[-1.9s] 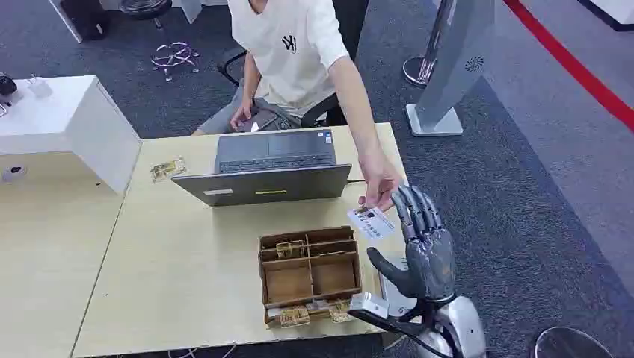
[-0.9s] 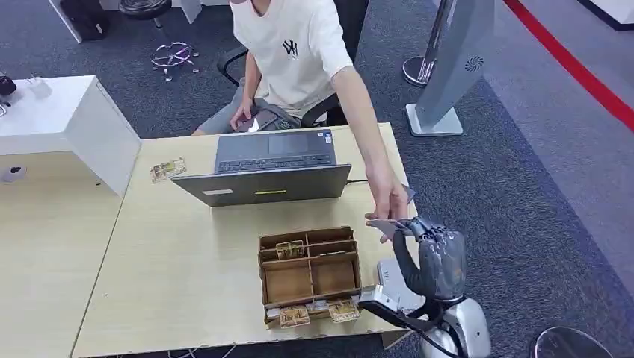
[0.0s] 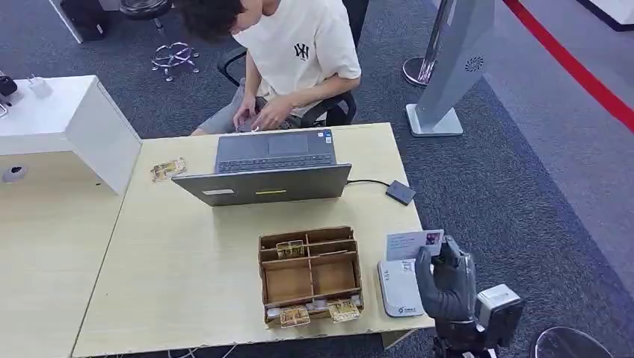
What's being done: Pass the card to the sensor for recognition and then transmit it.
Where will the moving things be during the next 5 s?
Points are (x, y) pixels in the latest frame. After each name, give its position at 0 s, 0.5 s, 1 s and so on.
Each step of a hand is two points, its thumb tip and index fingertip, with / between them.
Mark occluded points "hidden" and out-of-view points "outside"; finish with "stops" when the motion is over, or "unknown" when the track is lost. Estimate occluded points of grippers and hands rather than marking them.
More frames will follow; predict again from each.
white ID card: (415, 245) (426, 255) (421, 263) (410, 272) (417, 269) (416, 270) (406, 283) (410, 280) (414, 277) (416, 275) (433, 247)
robot hand: (424, 249)/(434, 242) (436, 260)/(444, 254) (431, 267)/(439, 260) (421, 274)/(430, 267) (427, 272)/(434, 264) (426, 272)/(433, 263) (417, 283)/(420, 271) (418, 279)/(422, 267) (419, 275)/(423, 263) (420, 273)/(425, 260) (441, 249)/(448, 239)
human hand on the right: (259, 117)/(253, 128) (254, 107)/(252, 120) (269, 80)/(258, 95) (273, 77)/(261, 92) stops
human hand on the left: (251, 116)/(238, 127) (252, 100)/(235, 108) (257, 78)/(242, 85) (260, 75)/(244, 82) (265, 76)/(244, 82) (261, 74)/(244, 80) (266, 73)/(245, 82) stops

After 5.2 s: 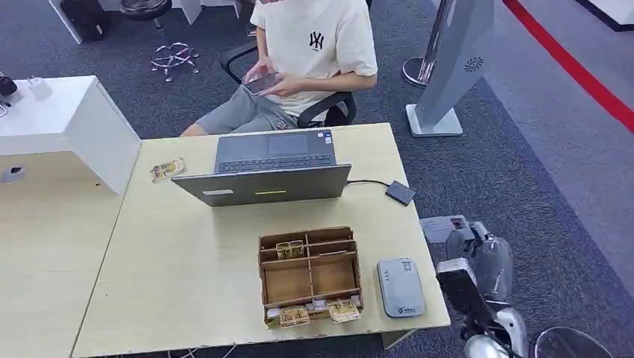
white ID card: (445, 228) (444, 220) (386, 191) (336, 156) (311, 134) (307, 127) hidden hidden (269, 114) stops
robot hand: (455, 233)/(463, 225) (457, 225)/(459, 215) (394, 193)/(395, 183) (340, 161)/(339, 149) (319, 144)/(317, 125) (323, 164)/(324, 122) (330, 210)/(342, 151) (350, 251)/(374, 196) (336, 252)/(344, 227) (319, 264)/(317, 234) (317, 271)/(312, 232)
human hand on the right: (276, 76)/(260, 94) (274, 78)/(259, 98) (278, 87)/(273, 100) (309, 107)/(308, 120) (317, 123)/(316, 135) (296, 110)/(300, 120) (274, 101)/(278, 110) (262, 113)/(267, 122) (249, 101)/(245, 115) (244, 93)/(235, 110) (243, 95)/(235, 109)
human hand on the left: (270, 72)/(245, 82) (267, 76)/(245, 90) (253, 83)/(241, 104) (248, 87)/(233, 105) (242, 88)/(222, 101) (237, 87)/(213, 98) (233, 86)/(208, 97) (229, 85)/(205, 96) (234, 91)/(211, 100) stops

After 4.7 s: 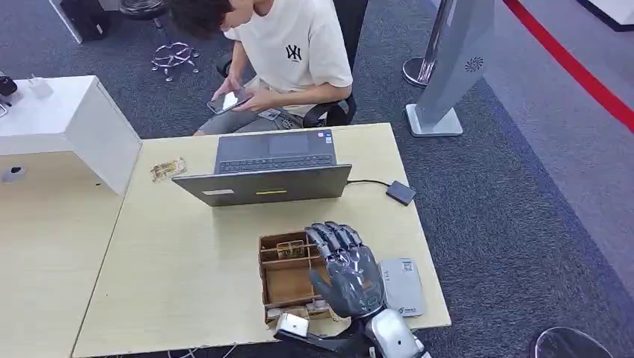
gold card: hidden (332, 253) (332, 253) (332, 253) (332, 253) (332, 253) (337, 254) (334, 246) (335, 235) (344, 223) (353, 211)
robot hand: (312, 273)/(308, 229) (320, 270)/(315, 233) (324, 268)/(320, 232) (328, 265)/(326, 230) (330, 263)/(327, 229) (331, 264)/(328, 233) (336, 260)/(334, 244) (336, 250)/(335, 238) (340, 239)/(339, 227) (351, 227)/(351, 215) (363, 215)/(364, 204)

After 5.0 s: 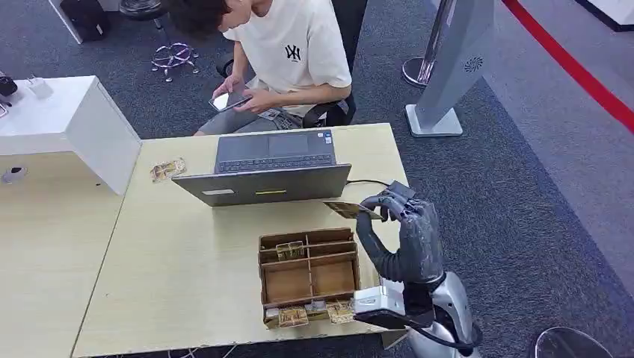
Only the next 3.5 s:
gold card: (353, 211) (311, 171) (298, 157) (294, 151) (294, 151) (294, 149) (262, 111) (270, 115)
robot hand: (363, 215)/(364, 204) (310, 175)/(312, 163) (295, 161)/(296, 148) (291, 155)/(290, 142) (291, 156)/(290, 142) (292, 155)/(290, 141) (277, 177)/(280, 117) (300, 208)/(324, 123)
human hand on the right: (243, 95)/(236, 109) (244, 94)/(236, 109) (244, 94)/(236, 109) (246, 95)/(240, 108) (267, 78)/(271, 88) (290, 126)/(296, 134) (266, 111)/(276, 117) (263, 110)/(273, 117)
human hand on the left: (231, 89)/(214, 97) (232, 89)/(214, 97) (230, 90)/(216, 98) (228, 91)/(218, 99) (222, 92)/(219, 99) (219, 88)/(216, 96) (216, 91)/(212, 100) (216, 99)/(210, 108)

